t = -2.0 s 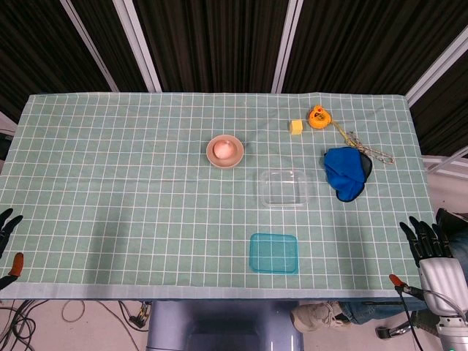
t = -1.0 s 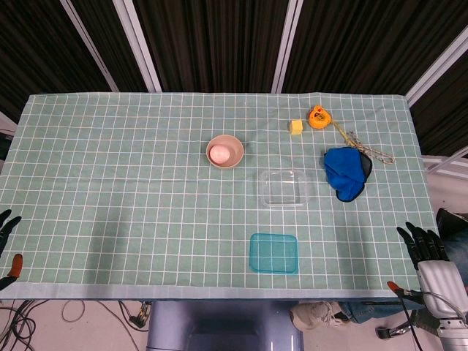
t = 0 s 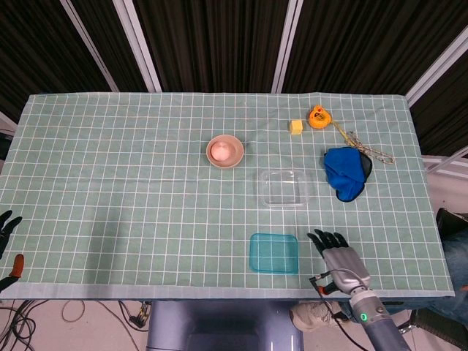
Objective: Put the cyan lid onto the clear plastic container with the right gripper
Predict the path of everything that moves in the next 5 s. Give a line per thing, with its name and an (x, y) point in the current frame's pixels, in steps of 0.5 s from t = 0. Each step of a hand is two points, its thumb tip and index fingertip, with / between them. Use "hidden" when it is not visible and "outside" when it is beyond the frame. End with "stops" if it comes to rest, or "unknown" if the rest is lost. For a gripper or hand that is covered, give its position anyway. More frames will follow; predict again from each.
right robot hand: (320, 289)/(308, 234) (290, 282)/(282, 231) (279, 279)/(272, 229) (276, 279)/(269, 230) (273, 277)/(267, 228) (272, 276)/(265, 227) stops

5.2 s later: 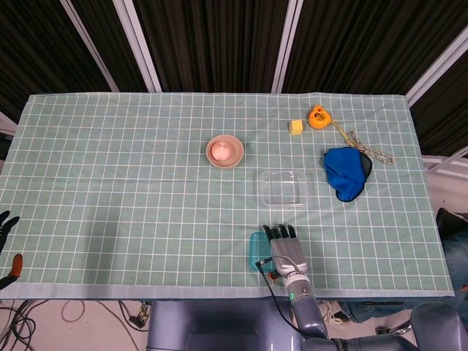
cyan lid: (273, 252) (273, 252) (273, 252) (272, 251) (271, 251) (271, 249) (280, 236) (290, 211) (290, 192) (286, 186) (283, 187)
right robot hand: (269, 274)/(264, 225) (268, 274)/(264, 225) (268, 274)/(264, 225) (267, 274)/(263, 225) (266, 274)/(262, 224) (267, 273)/(262, 223) (275, 261)/(271, 208) (285, 237)/(283, 184) (286, 217)/(282, 165) (283, 209)/(275, 159) (282, 209)/(269, 161)

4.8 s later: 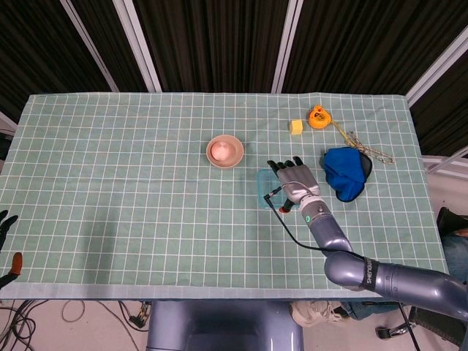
right robot hand: (281, 210)/(268, 162) (284, 207)/(270, 159) (287, 206)/(277, 160) (288, 206)/(278, 160) (284, 208)/(273, 162) stops

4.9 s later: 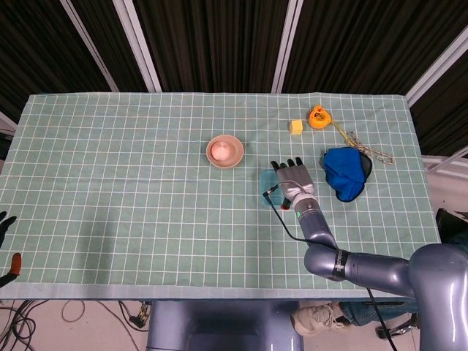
right robot hand: (282, 207)/(272, 162) (282, 208)/(272, 162) (282, 208)/(272, 162) (283, 208)/(273, 162) (282, 207)/(273, 161) (281, 199)/(275, 154) (282, 183)/(281, 167) (282, 179)/(283, 175) (282, 183)/(284, 178) (289, 182)/(290, 179) (307, 193)/(307, 187)

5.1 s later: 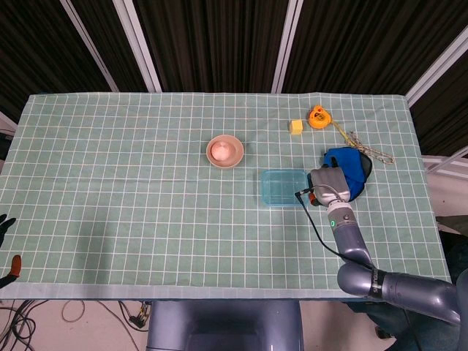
right robot hand: (311, 195)/(311, 189) (303, 201)/(303, 195) (299, 202)/(299, 195) (298, 202)/(298, 195) (297, 202)/(297, 196) (295, 199)/(295, 193) (290, 188)/(291, 183) (288, 178)/(289, 173) stops

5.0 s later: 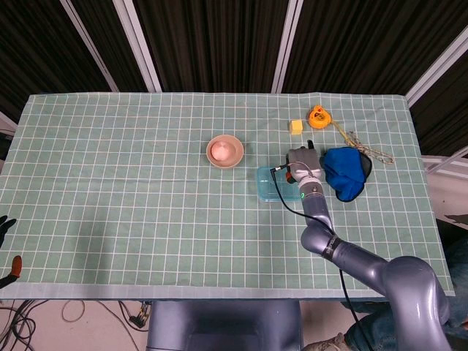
right robot hand: (287, 174)/(288, 170) (282, 171)/(282, 166) (260, 175)/(260, 170) stops

